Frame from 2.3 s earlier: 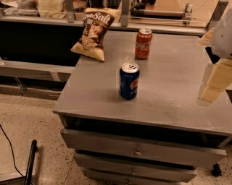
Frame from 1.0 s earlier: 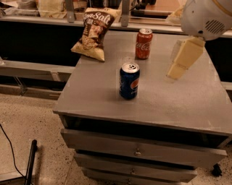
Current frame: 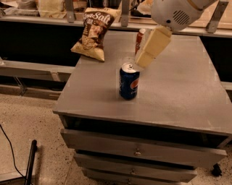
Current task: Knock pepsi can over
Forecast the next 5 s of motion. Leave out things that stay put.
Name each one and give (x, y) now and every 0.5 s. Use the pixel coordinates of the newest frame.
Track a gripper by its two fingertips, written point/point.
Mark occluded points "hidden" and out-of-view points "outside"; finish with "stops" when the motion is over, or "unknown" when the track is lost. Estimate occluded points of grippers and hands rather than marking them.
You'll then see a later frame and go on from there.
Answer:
blue pepsi can: (129, 81) (129, 81) (129, 81) (129, 81) (129, 81) (129, 81) (129, 81) (129, 81) (127, 82) (127, 76) (127, 63)
robot gripper: (137, 68)/(138, 9) (129, 76)/(135, 21) (125, 86)/(135, 37) (124, 96)/(138, 52) (125, 100)/(143, 59) (124, 100)/(141, 61) (121, 100)/(138, 61) (118, 97)/(133, 62) (116, 86)/(127, 68) (116, 79)/(126, 61) (114, 68)/(124, 47)

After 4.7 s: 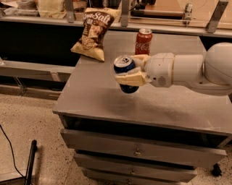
blue pepsi can: (127, 74) (128, 57) (131, 39) (140, 34) (157, 56) (169, 70) (165, 78) (162, 85) (161, 87) stops
robot gripper: (116, 77)/(126, 59) (114, 63)/(123, 40) (116, 47)/(125, 25) (126, 44)/(133, 23) (145, 65)/(149, 44) (157, 80)/(161, 59) (155, 88)/(158, 68) (152, 97)/(156, 74) (152, 103)/(157, 70) (153, 107)/(157, 66) (158, 106)/(157, 64)

